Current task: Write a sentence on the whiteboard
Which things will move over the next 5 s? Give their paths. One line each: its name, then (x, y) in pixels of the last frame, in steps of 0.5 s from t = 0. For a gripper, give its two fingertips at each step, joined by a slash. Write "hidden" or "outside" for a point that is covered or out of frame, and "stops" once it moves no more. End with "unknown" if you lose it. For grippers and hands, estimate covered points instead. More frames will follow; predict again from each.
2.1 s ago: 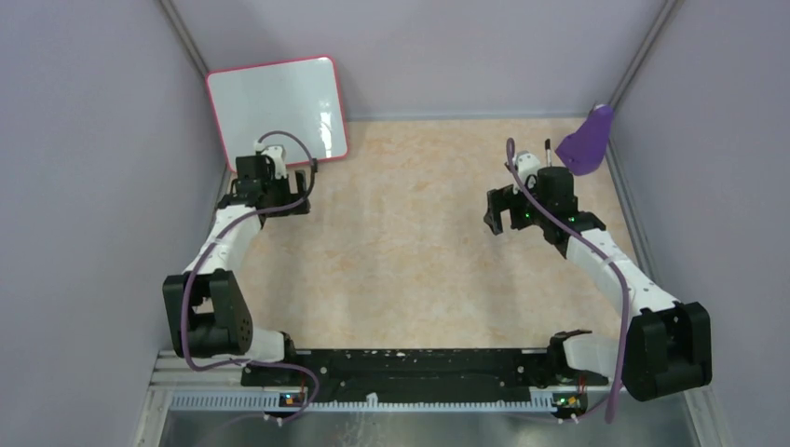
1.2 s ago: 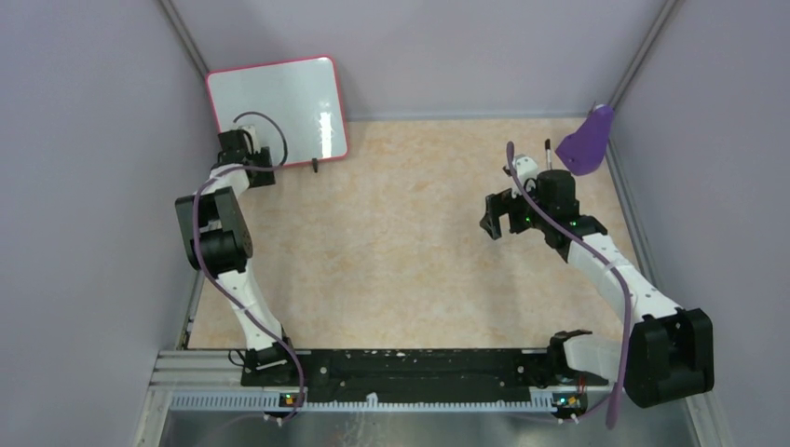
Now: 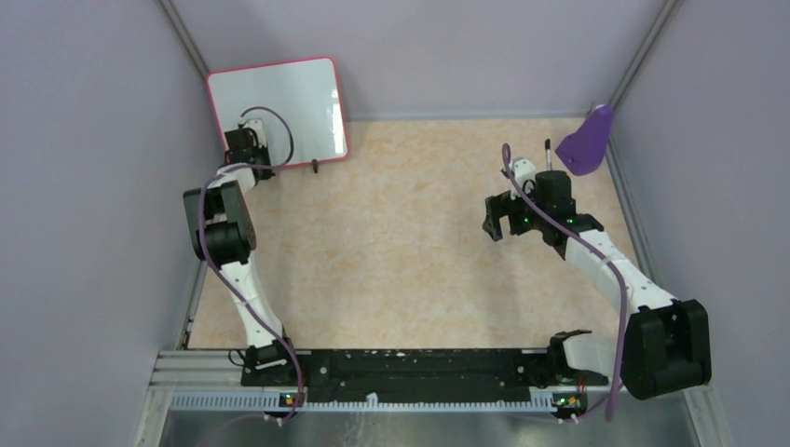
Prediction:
red-framed whiteboard: (278, 114) (313, 127) (357, 139) (386, 156) (397, 164) (400, 167) (400, 167) (400, 167) (400, 167) (400, 167) (412, 187)
robot's left gripper: (266, 171)/(268, 170) (296, 183)/(298, 183) (337, 196)/(339, 196) (360, 211)/(362, 211) (372, 228)/(389, 229) (387, 227)/(413, 237) (324, 173)/(356, 176) (317, 174)/(349, 174) stops
robot's right gripper: (484, 225)/(513, 212) (486, 223)/(515, 211) (486, 222)/(515, 209) (486, 220)/(515, 208) (483, 219)/(512, 206) (481, 216)/(505, 206) (446, 223)/(463, 214) (437, 214)/(447, 210) (435, 215)/(443, 212) (437, 216)/(439, 215) (455, 232)/(455, 232)

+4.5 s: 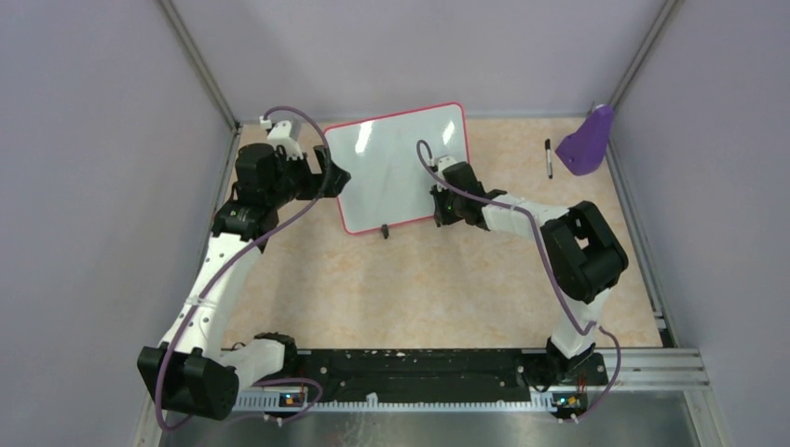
red-framed whiteboard: (400, 167) (412, 188) (425, 209) (430, 216) (432, 219) (434, 220) stops
robot's right gripper: (438, 216)/(438, 215) (456, 233)/(456, 233) (478, 254)/(478, 254) (480, 263)/(480, 263) (482, 261)/(483, 261) (481, 267)/(492, 261) (485, 236)/(505, 224) (536, 177)/(549, 174) (541, 170)/(551, 170) (547, 164)/(556, 164) (546, 166)/(551, 166)

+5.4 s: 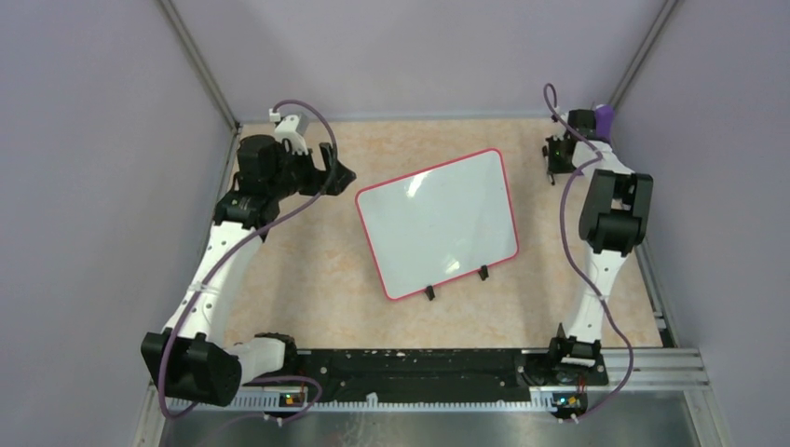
white marker pen: (549, 165) (541, 135) (483, 164) (448, 210) (438, 223) (436, 222) (426, 207) (413, 189) (412, 183) (418, 182) (422, 184)
black marker cap: (546, 151) (532, 119) (469, 153) (434, 204) (422, 219) (420, 219) (405, 206) (388, 190) (388, 184) (396, 183) (400, 185)
robot's left gripper: (323, 171)/(353, 173) (323, 140)/(353, 150) (361, 156)/(374, 169) (394, 189)/(401, 200) (416, 211)/(420, 217) (422, 217)/(422, 218) (411, 209)/(411, 209) (389, 190)/(389, 191) (389, 184)/(389, 185) (397, 182)/(397, 183) (401, 184)/(401, 184)
robot's right gripper: (551, 172)/(551, 172) (558, 131)/(558, 131) (491, 185)/(491, 185) (469, 222)/(469, 222) (456, 228)/(456, 228) (454, 226)/(454, 226) (447, 227)/(455, 201) (447, 191)/(454, 170) (434, 190)/(435, 180) (429, 184)/(430, 180) (424, 186)/(425, 184)

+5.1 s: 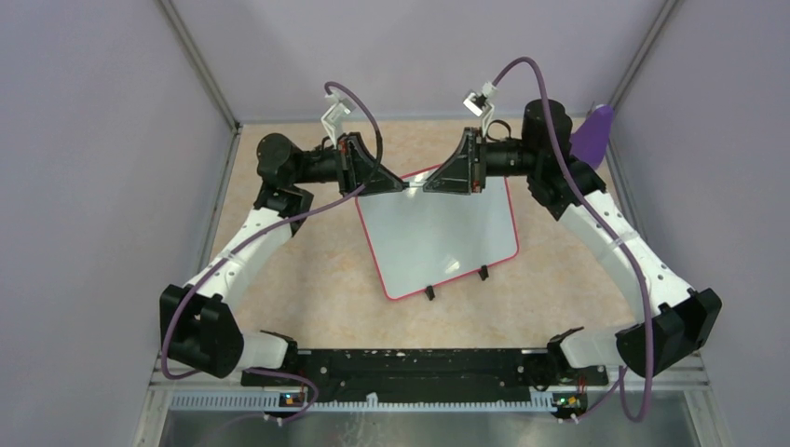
white marker pen: (423, 185) (426, 186) (450, 168) (483, 167) (483, 186) (484, 192) stops
black marker cap: (401, 185) (404, 186) (372, 166) (323, 142) hidden hidden hidden (293, 262) stops
robot's left gripper: (403, 184)/(403, 185) (404, 186)/(404, 186) (378, 169)/(378, 169) (317, 152)/(318, 152) (291, 229)/(292, 229) (292, 241)/(296, 242) (289, 245)/(302, 249) (296, 169)/(317, 177) (371, 145)/(379, 152) (405, 167)/(411, 171) (418, 189)/(419, 189)
robot's right gripper: (423, 187)/(423, 186) (423, 188)/(423, 188) (455, 167)/(455, 166) (486, 169)/(486, 168) (487, 188)/(488, 188) (488, 193)/(489, 193) stops

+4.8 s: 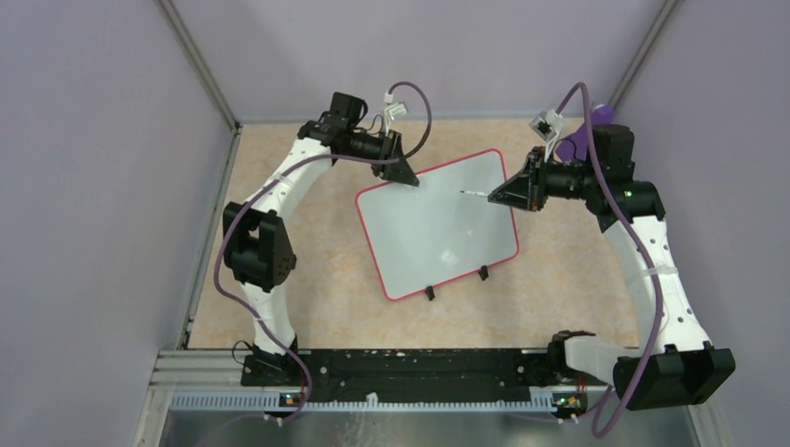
red-framed whiteboard: (437, 223) (441, 228) (443, 231) (443, 234) (443, 234) (443, 233) (443, 233) (447, 234) (452, 236) (457, 237) (458, 237)
white marker pen: (485, 194) (485, 194) (485, 196) (480, 203) (472, 208) (463, 212) (463, 212) (462, 215) (461, 220) (460, 224) (451, 228)
robot's left gripper: (415, 180)/(418, 182) (423, 194)/(424, 194) (426, 197)/(426, 197) (427, 200)/(428, 201) (405, 190)/(415, 197) (372, 190)/(382, 199) (374, 203)/(382, 213) (373, 210)/(378, 216) (376, 201)/(377, 201) (390, 206)/(391, 206) (383, 202)/(387, 207)
robot's right gripper: (489, 196)/(490, 195) (489, 196)/(490, 195) (489, 198)/(490, 197) (486, 203)/(486, 202) (474, 211)/(474, 211) (466, 213)/(466, 212) (467, 213)/(467, 212) (467, 213)/(467, 212) (466, 218)/(466, 217) (463, 223)/(463, 222) (456, 227)/(456, 226)

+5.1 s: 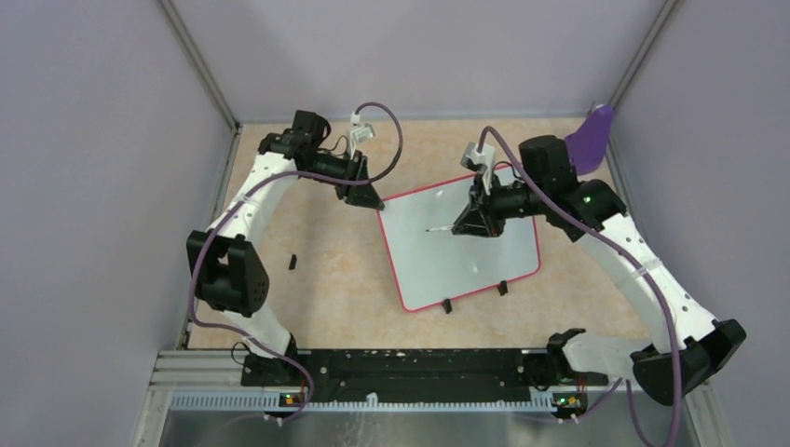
white marker pen: (449, 228) (422, 236) (416, 233) (414, 234) (411, 234) (409, 235) (406, 233) hidden hidden hidden hidden
robot's right gripper: (453, 228)/(453, 227) (425, 236)/(425, 234) (418, 234)/(418, 232) (412, 233)/(412, 232) (409, 233)/(410, 232) (408, 235)/(409, 233) (406, 231)/(406, 230) (407, 231)/(407, 229) (409, 219)/(409, 217) (410, 209)/(410, 208) (411, 216)/(412, 215)

